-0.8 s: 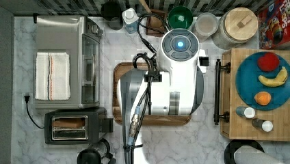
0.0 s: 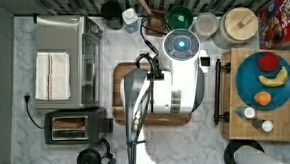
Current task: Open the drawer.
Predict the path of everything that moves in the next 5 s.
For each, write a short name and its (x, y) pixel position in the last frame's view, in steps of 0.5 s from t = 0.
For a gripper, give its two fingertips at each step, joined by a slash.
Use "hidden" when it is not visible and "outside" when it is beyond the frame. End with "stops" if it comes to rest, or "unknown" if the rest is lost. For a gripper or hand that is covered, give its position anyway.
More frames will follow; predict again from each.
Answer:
wooden drawer with black handle: (256, 92) (256, 92) (256, 92) (256, 92) (256, 92) (256, 92) (256, 92) (256, 92) (256, 92) (249, 92) (238, 92)
gripper: (179, 84)/(162, 68) (186, 86)/(164, 78) (205, 88)/(183, 85) (223, 88)/(200, 84) (221, 82)/(200, 80) (221, 81)/(201, 80) (226, 88)/(207, 86) (223, 91)/(204, 89) (219, 93)/(201, 92) (214, 94)/(196, 90) (201, 93)/(183, 89)

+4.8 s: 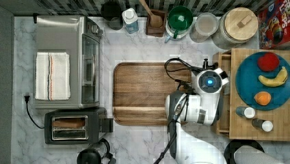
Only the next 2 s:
wooden drawer with black handle: (244, 92) (230, 92) (216, 92) (210, 92) (210, 92)
gripper: (207, 93)/(189, 88) (189, 92)/(171, 90) (172, 90)/(154, 89) stops

